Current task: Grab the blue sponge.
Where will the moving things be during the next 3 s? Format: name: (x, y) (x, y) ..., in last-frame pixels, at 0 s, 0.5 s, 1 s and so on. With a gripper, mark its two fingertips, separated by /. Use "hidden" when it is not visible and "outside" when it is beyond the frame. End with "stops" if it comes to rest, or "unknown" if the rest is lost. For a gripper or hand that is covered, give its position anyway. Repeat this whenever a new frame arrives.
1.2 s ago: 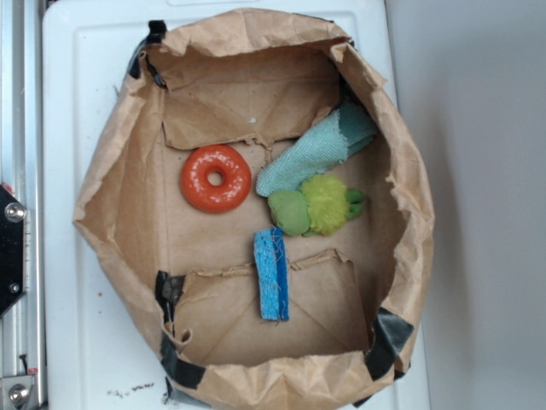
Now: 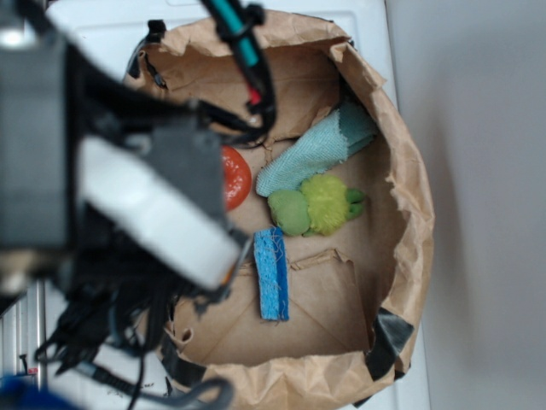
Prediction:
blue sponge: (271, 274) (271, 274) (271, 274) (271, 274) (273, 274) (274, 221) (275, 190)
black robot gripper: (107, 286)/(171, 205) (213, 251)/(277, 187) (240, 278)/(301, 226) (245, 295)/(300, 256) (263, 284)/(286, 266) (260, 236)/(287, 211) (258, 208)/(288, 178)

